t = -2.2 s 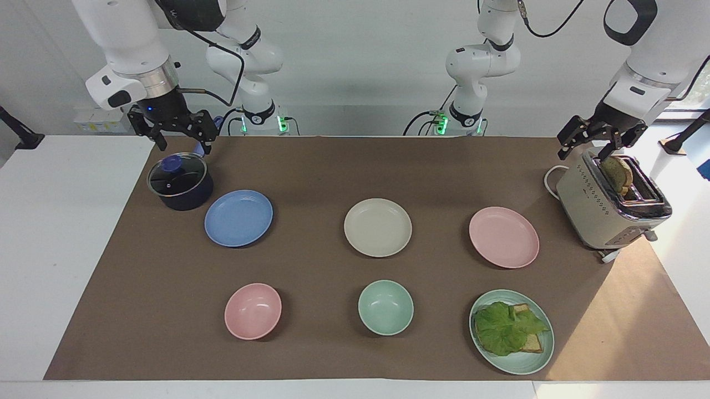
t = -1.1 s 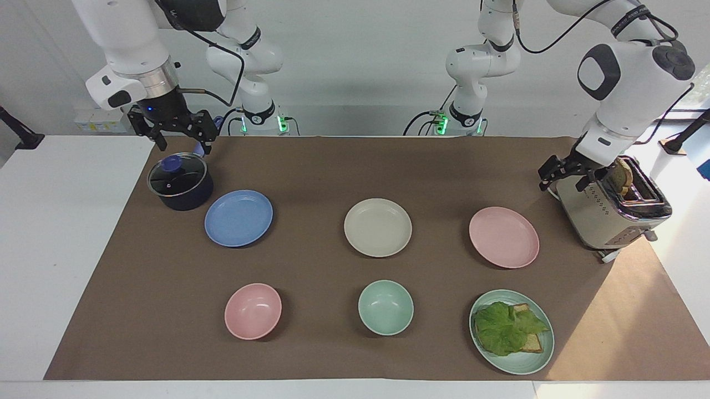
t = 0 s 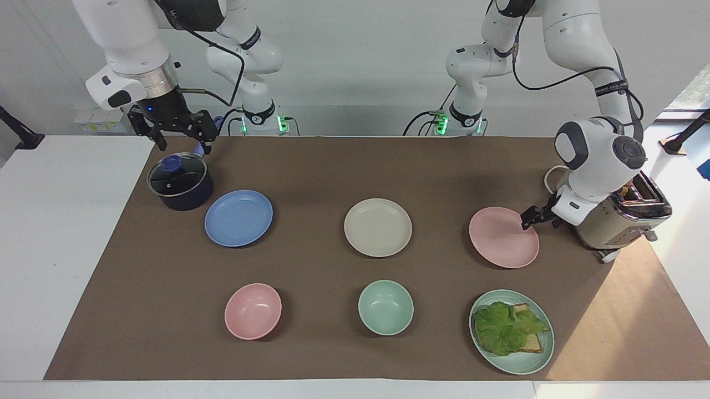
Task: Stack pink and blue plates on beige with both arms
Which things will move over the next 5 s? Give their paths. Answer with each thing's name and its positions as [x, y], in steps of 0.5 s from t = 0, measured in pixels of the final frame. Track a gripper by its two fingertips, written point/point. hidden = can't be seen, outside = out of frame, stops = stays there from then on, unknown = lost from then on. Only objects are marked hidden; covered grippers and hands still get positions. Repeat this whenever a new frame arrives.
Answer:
pink plate: [504, 237] [504, 237] [500, 235] [490, 230] [451, 223] [402, 216] [380, 221] stops
robot's left gripper: [527, 227]/[555, 225] [515, 227]/[541, 224] [518, 227]/[530, 225] [520, 222]/[521, 222] [487, 213]/[488, 212] [428, 205]/[429, 205] [411, 209]/[420, 207] [442, 220]/[469, 215] [507, 203]/[539, 199] [529, 185]/[565, 183] [533, 181]/[570, 180]
robot's right gripper: [165, 147]/[206, 150] [165, 147]/[206, 150] [165, 147]/[206, 150] [165, 147]/[206, 150] [164, 147]/[206, 151] [163, 147]/[204, 151] [163, 147]/[204, 151] [163, 147]/[204, 151] [157, 154]/[198, 158] [141, 182]/[179, 185] [169, 214]/[202, 213]

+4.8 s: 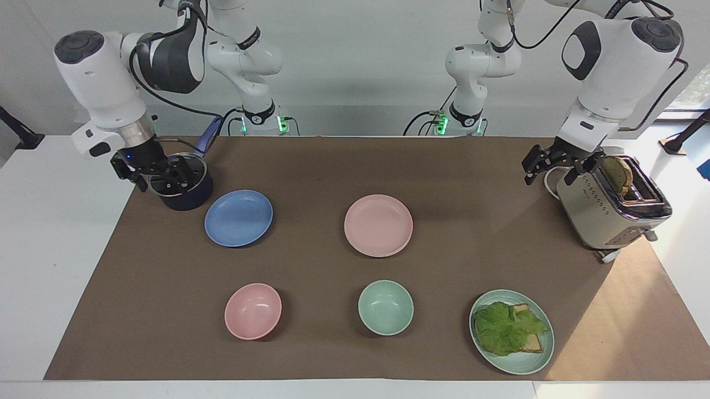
blue plate: [238, 217] [238, 217] [238, 217] [242, 219] [262, 217] [308, 213] [358, 216] [377, 221] stops
robot's right gripper: [156, 201]/[192, 201] [183, 219]/[213, 217] [198, 223]/[221, 221] [211, 224]/[216, 223] [220, 219]/[221, 219] [283, 216]/[284, 215] [334, 215]/[335, 215] [343, 218]/[344, 218] [346, 215]/[349, 216] [331, 212]/[355, 214] [275, 208]/[305, 213]

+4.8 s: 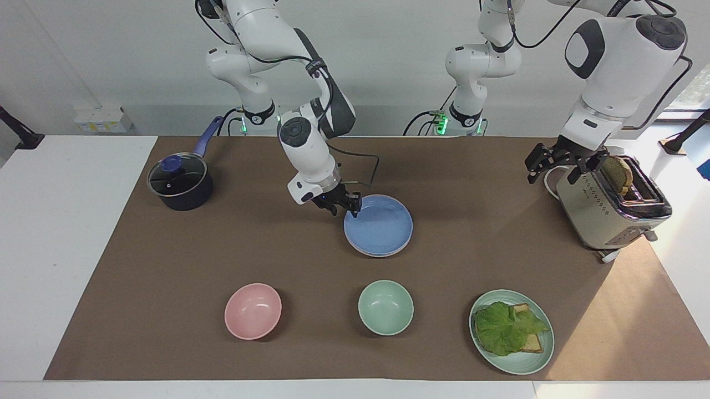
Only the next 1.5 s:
robot's right gripper: [300, 210]/[329, 214] [224, 195]/[255, 201] [163, 149]/[200, 155] [162, 144]/[200, 150]

